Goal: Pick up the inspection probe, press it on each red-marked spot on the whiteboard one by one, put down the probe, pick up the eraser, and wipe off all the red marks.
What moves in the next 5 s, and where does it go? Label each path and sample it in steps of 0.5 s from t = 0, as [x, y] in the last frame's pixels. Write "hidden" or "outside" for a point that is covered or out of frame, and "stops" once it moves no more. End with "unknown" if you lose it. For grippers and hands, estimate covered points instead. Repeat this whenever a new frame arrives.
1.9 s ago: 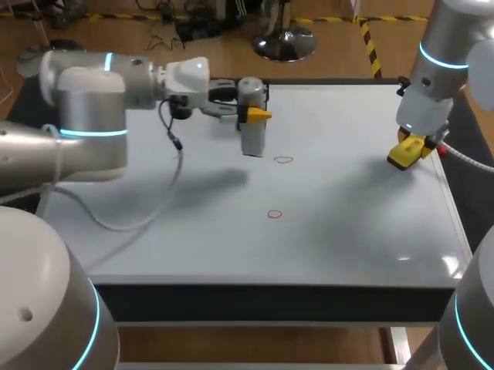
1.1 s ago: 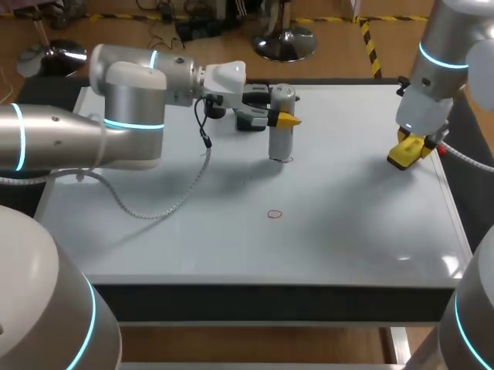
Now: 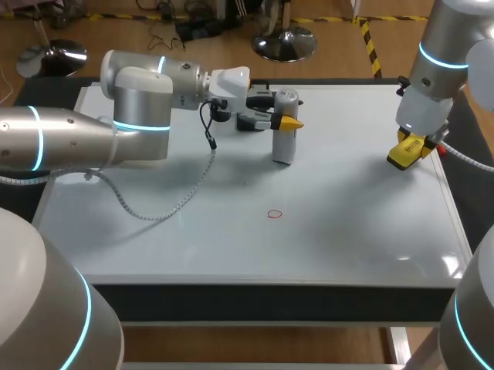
grey inspection probe: [285, 127] [285, 121] [286, 106] [290, 72] [294, 43] [294, 34] [294, 33] [294, 32] [294, 32] hidden hidden
yellow whiteboard eraser: [408, 151] [408, 151] [408, 151] [408, 151] [408, 151] [408, 151] [408, 151] [387, 152] [341, 153] [306, 154] [282, 154]
robot's left gripper: [297, 111] [298, 110] [298, 89] [304, 52] [307, 21] [307, 17] stops
robot's right gripper: [414, 148] [414, 148] [414, 148] [414, 148] [414, 148] [414, 148] [414, 148] [397, 147] [343, 146] [297, 150] [274, 148]

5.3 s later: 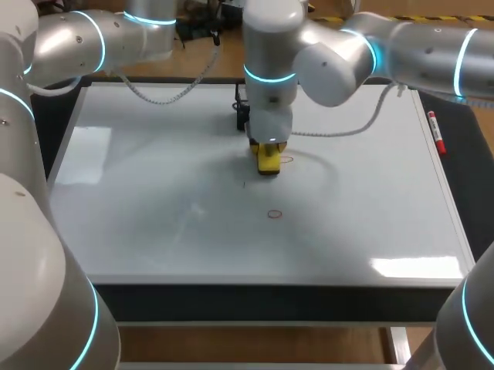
yellow whiteboard eraser: [269, 154] [274, 155] [286, 154] [304, 156] [289, 147] [287, 150] [284, 154] [297, 154] [317, 151] [346, 148] [376, 147]
robot's right gripper: [268, 150] [270, 152] [286, 151] [305, 152] [289, 142] [271, 151] [277, 153] [298, 151] [317, 148] [353, 140] [384, 143]

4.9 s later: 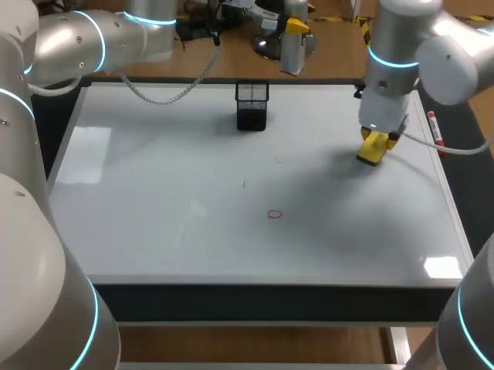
grey inspection probe: [294, 32] [294, 32] [299, 33] [302, 49] [298, 84] [293, 119] [288, 149] [281, 169] [278, 179] stops
yellow whiteboard eraser: [374, 146] [382, 148] stops
robot's left gripper: [307, 16] [307, 16] [307, 16] [324, 22] [324, 51] [318, 103] [302, 136] [297, 158] [293, 167] [290, 171] [289, 171]

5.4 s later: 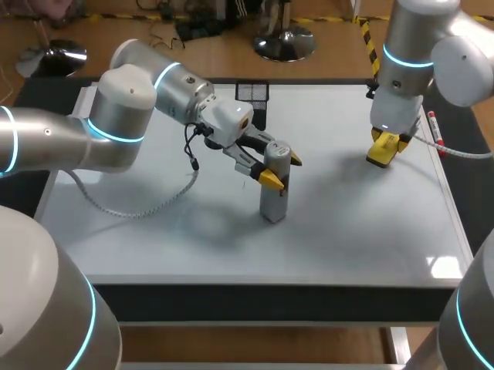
grey inspection probe: [276, 182] [261, 160] [241, 137] [205, 111] [173, 103] [164, 103] stops
yellow whiteboard eraser: [384, 148] [384, 148] [384, 148] [384, 148] [384, 148] [384, 148] [384, 148] [363, 166] [342, 185] [315, 201] [283, 212]
robot's left gripper: [289, 170] [284, 158] [253, 124] [216, 97] [182, 89] [171, 88] stops
robot's right gripper: [389, 144] [389, 144] [389, 144] [389, 144] [389, 144] [389, 144] [389, 144] [384, 149] [356, 172] [312, 197] [279, 203]

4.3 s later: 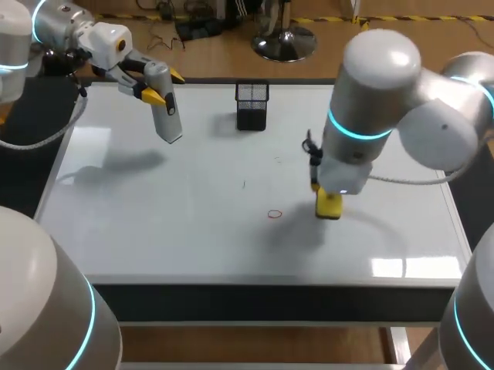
yellow whiteboard eraser: [329, 196] [295, 209] [266, 216] [266, 217] [278, 215] [296, 211] [312, 195] [327, 171] [326, 158] [325, 145] [322, 131]
robot's right gripper: [330, 188] [294, 202] [264, 209] [263, 212] [277, 210] [298, 206] [308, 196] [327, 167] [330, 165] [332, 144] [319, 127]

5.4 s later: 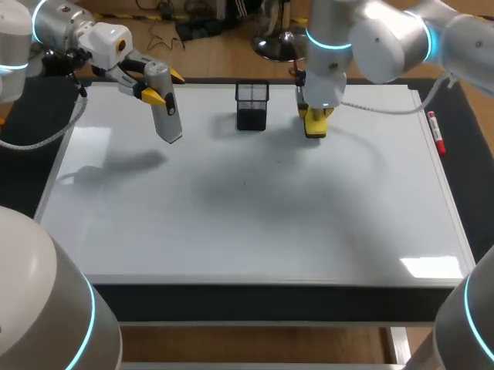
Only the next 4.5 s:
grey inspection probe: [164, 103] [164, 103] [164, 103] [164, 103] [164, 103] [164, 103] [164, 103] [164, 103] [177, 86] [195, 66]
robot's left gripper: [171, 88] [171, 88] [171, 88] [171, 88] [171, 88] [171, 88] [171, 88] [171, 88] [184, 69] [209, 44]
robot's right gripper: [314, 115] [312, 112] [310, 115] [316, 106] [342, 93] [360, 75] [369, 74] stops

